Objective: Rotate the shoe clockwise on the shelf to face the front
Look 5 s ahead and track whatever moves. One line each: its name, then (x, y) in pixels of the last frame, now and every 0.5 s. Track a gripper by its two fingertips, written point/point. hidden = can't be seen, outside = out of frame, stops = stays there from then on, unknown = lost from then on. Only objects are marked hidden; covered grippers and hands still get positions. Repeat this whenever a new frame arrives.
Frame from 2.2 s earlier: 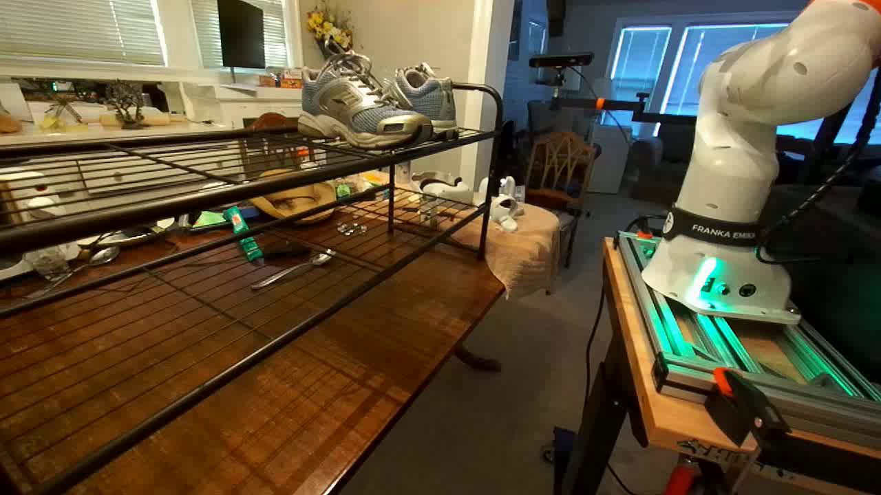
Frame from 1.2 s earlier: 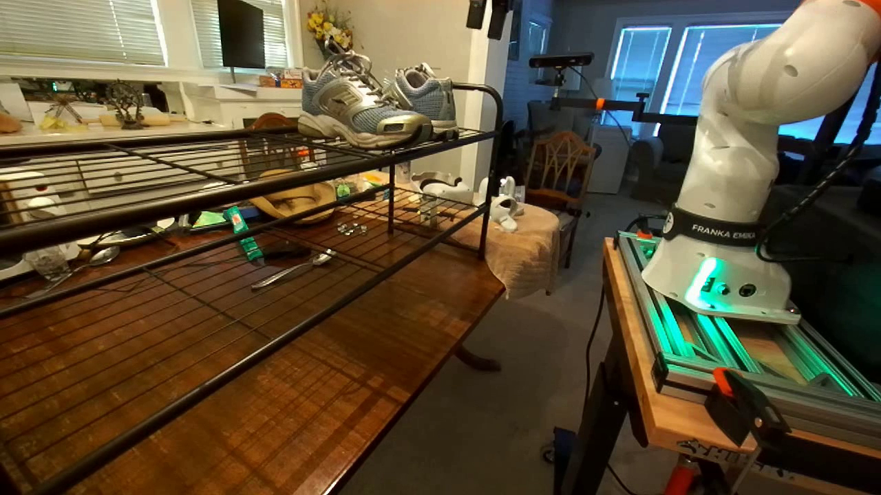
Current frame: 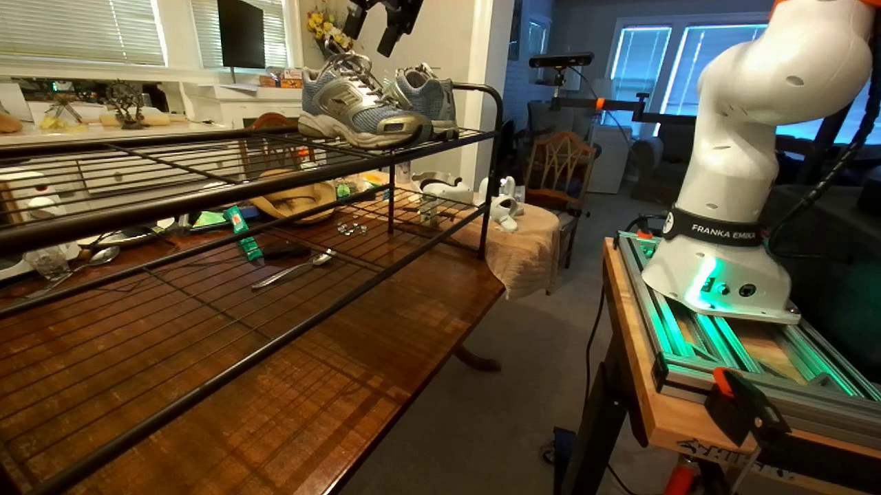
gripper: (382, 54)/(352, 39) (398, 46)/(369, 40) (432, 45)/(405, 43) (447, 62)/(419, 62) (460, 75)/(433, 76) (462, 85)/(434, 85) (445, 86)/(413, 78) (439, 85)/(409, 77) (438, 89)/(409, 82) (437, 95)/(411, 89) (428, 102)/(418, 100)

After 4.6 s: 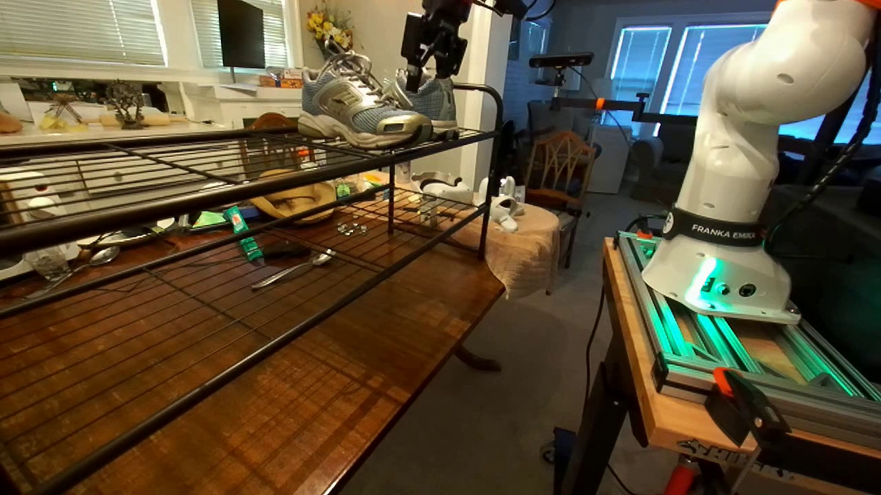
blue and silver sneaker: (412, 103) (418, 103) (427, 102) stops
gripper: (435, 97)/(412, 92) (426, 101)/(419, 100) (427, 98)/(425, 98) (437, 93)/(434, 93) (436, 93)/(430, 93) (438, 70)/(408, 70) (452, 65)/(419, 63) (444, 65)/(429, 61) (438, 75)/(442, 68) (440, 85)/(455, 81) (443, 86)/(450, 85)

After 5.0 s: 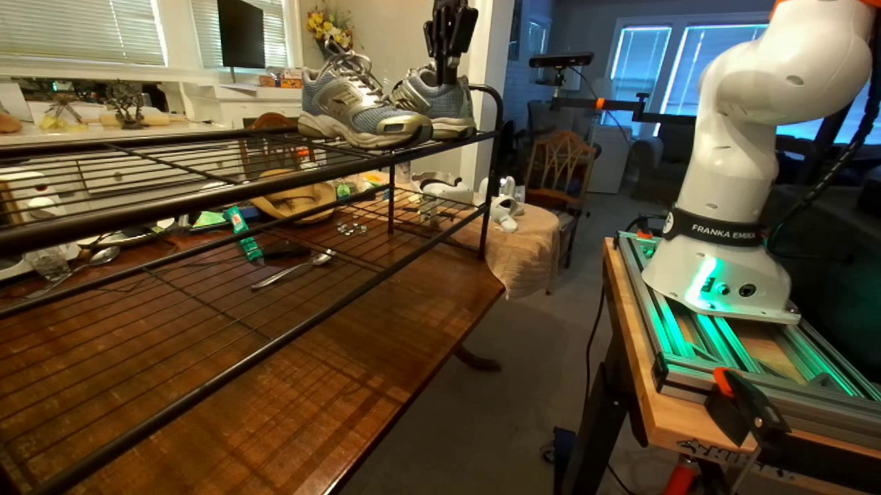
blue and silver sneaker: (431, 103) (429, 103) (429, 102) (430, 99) (435, 93) (441, 89) (446, 82) (452, 78) (454, 83) (455, 97) (453, 104)
gripper: (443, 86)/(450, 85) (442, 90)/(464, 89) (449, 95)/(473, 95) (456, 95)/(462, 95) (457, 94)/(459, 95) (446, 92)/(445, 93) (428, 81)/(424, 81) (419, 74)/(414, 74) (407, 74)/(401, 73) (409, 85)/(403, 84) (421, 83)/(393, 79)

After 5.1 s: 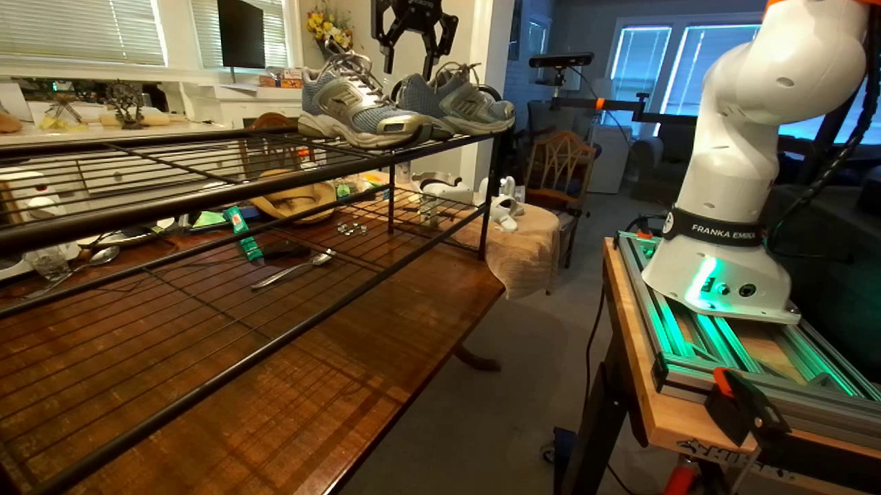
gripper: (424, 80)/(390, 74) (427, 61)/(388, 51) (425, 69)/(402, 62) (421, 81)/(421, 79) (421, 95)/(430, 99) (425, 103)/(428, 106) (429, 103)/(428, 104) (425, 102)/(424, 103) (410, 97)/(408, 97) (398, 96)/(394, 96) (388, 95)/(384, 96)

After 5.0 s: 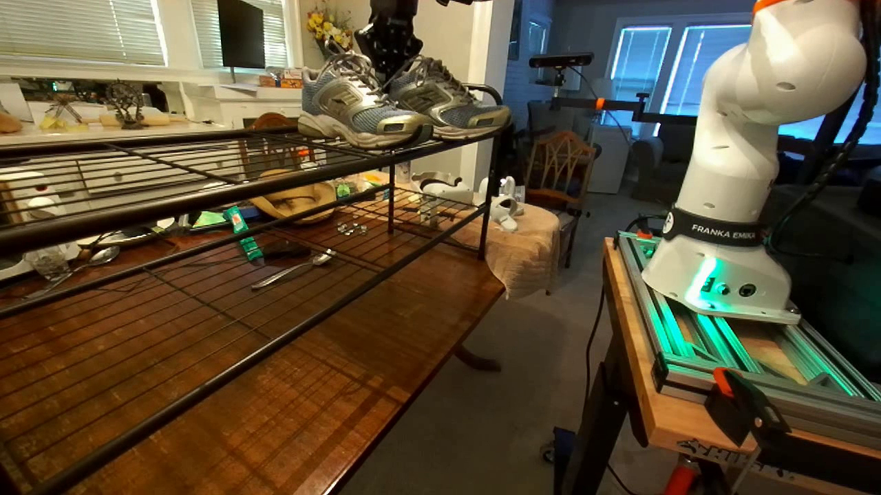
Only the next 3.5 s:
blue and silver sneaker: (440, 102) (432, 100) (424, 101) (420, 102) stops
gripper: (388, 95)/(384, 96) (379, 93)/(376, 93) (372, 93)/(368, 93) (365, 85)/(350, 84) (368, 54)/(328, 47) (385, 24)/(342, 12) (412, 8)/outside (434, 3)/outside

